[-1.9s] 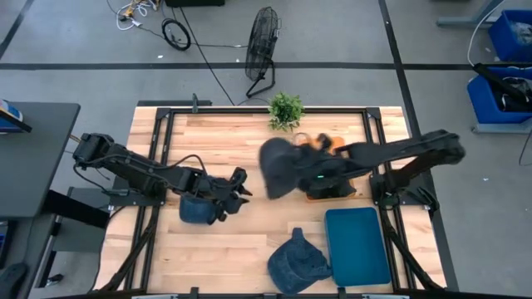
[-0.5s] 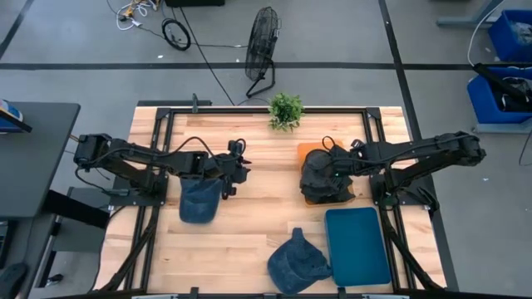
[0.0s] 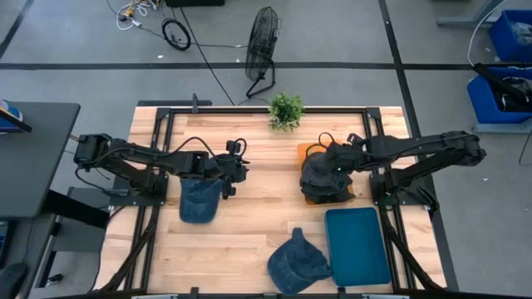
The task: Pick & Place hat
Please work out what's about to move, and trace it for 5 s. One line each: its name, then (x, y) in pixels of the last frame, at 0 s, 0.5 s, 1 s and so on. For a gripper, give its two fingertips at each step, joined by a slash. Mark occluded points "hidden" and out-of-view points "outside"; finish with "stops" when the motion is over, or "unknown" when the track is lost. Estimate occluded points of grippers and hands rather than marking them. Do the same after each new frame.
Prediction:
blue denim cap: (200, 197) (200, 197) (200, 197) (200, 198) (201, 202) (223, 212) (234, 216) (234, 215) (235, 217) (236, 219) (259, 216)
robot's left gripper: (249, 162)/(248, 169) (235, 170)/(235, 177) (214, 181)/(217, 186) (215, 183)/(218, 188) (214, 192)/(215, 195) (224, 227)/(224, 227) (223, 229)/(222, 229) (222, 228)/(222, 228) (227, 227)/(226, 228) (231, 227)/(229, 228) (235, 221)/(229, 227)
robot's right gripper: (330, 166)/(335, 157) (298, 166)/(301, 154) (284, 178)/(285, 166) (275, 178)/(275, 166) (274, 178)/(275, 166) (266, 182)/(265, 170) (249, 204)/(247, 192) (245, 209)/(243, 198) (248, 204)/(248, 204) (248, 204)/(248, 204) (257, 197)/(257, 197)

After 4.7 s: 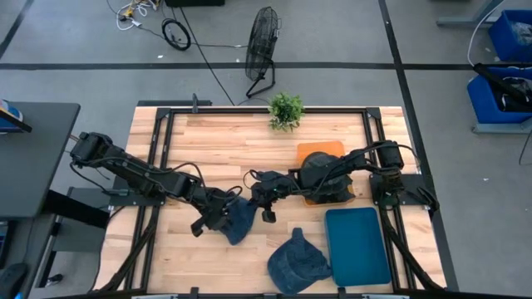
blue denim cap: (236, 219) (274, 215) (309, 219) (341, 237) (351, 241) (357, 235) (364, 236) stops
robot's left gripper: (232, 225)/(228, 229) (235, 221)/(229, 227) (238, 214)/(233, 220) (241, 208)/(237, 215) (241, 208)/(237, 215) (242, 205)/(238, 212) stops
robot's right gripper: (248, 204)/(248, 204) (273, 197)/(273, 197) (335, 216)/(335, 216) (362, 235)/(362, 235) (374, 249)/(374, 249) (373, 235)/(374, 235) (381, 240)/(381, 240) (370, 247)/(371, 245) (373, 247)/(378, 242) (328, 231)/(330, 223) (299, 234)/(297, 226)

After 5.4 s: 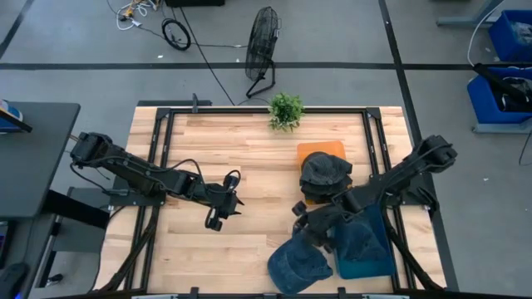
blue denim cap: (298, 264) (297, 264) (296, 263) (288, 253) (300, 231) (337, 236) (357, 243) (364, 239) (361, 238) (357, 241) (357, 243)
robot's left gripper: (244, 205)/(241, 213) (244, 205)/(241, 213) (244, 204)/(241, 212) (244, 204)/(241, 212) (245, 201)/(242, 209) (249, 187)/(248, 195) (251, 172)/(251, 180) (251, 171)/(251, 179) (250, 171)/(250, 179) (250, 171)/(250, 179) (239, 154)/(241, 162)
robot's right gripper: (301, 241)/(295, 234) (303, 246)/(294, 238) (298, 247)/(288, 240) (289, 237)/(288, 236) (308, 213)/(308, 212) (359, 232)/(360, 232) (387, 250)/(388, 249) (396, 237)/(397, 237) (377, 242)/(378, 242) (370, 249)/(377, 244) (340, 219)/(344, 210)

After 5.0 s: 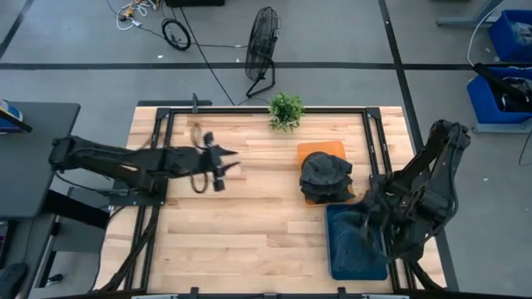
robot's left gripper: (239, 154)/(241, 162) (188, 139)/(190, 147) (195, 154)/(196, 162) (202, 157)/(202, 165) (203, 154)/(204, 162) (203, 153)/(204, 161) (194, 143)/(196, 151) (179, 141)/(181, 148) (188, 142)/(190, 150) (197, 146)/(200, 153) (198, 148)/(201, 155)
robot's right gripper: (340, 219)/(344, 210) (349, 179)/(352, 168) (346, 160)/(351, 152) (346, 146)/(354, 139) (337, 152)/(343, 142) (313, 158)/(314, 147) (308, 157)/(308, 148) (324, 157)/(323, 147) (330, 155)/(330, 145) stops

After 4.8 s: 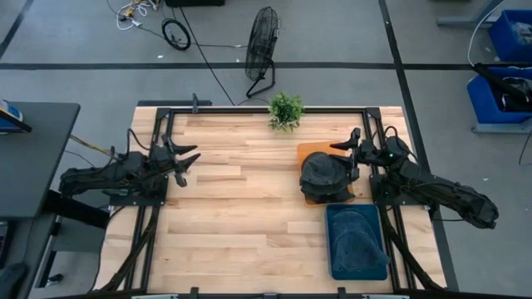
robot's left gripper: (197, 146)/(200, 154) (200, 152)/(202, 159) (199, 157)/(202, 164) (199, 157)/(202, 164) (200, 156)/(202, 163) (200, 156)/(202, 163) (199, 154)/(201, 161) (195, 149)/(197, 156) (202, 154)/(203, 161) (205, 157)/(207, 165) (205, 157)/(207, 165)
robot's right gripper: (329, 154)/(330, 146) (328, 156)/(329, 148) (327, 159)/(328, 151) (327, 164)/(327, 156) (327, 159)/(329, 152) (327, 158)/(329, 151) (334, 156)/(333, 147) (336, 150)/(337, 142) stops

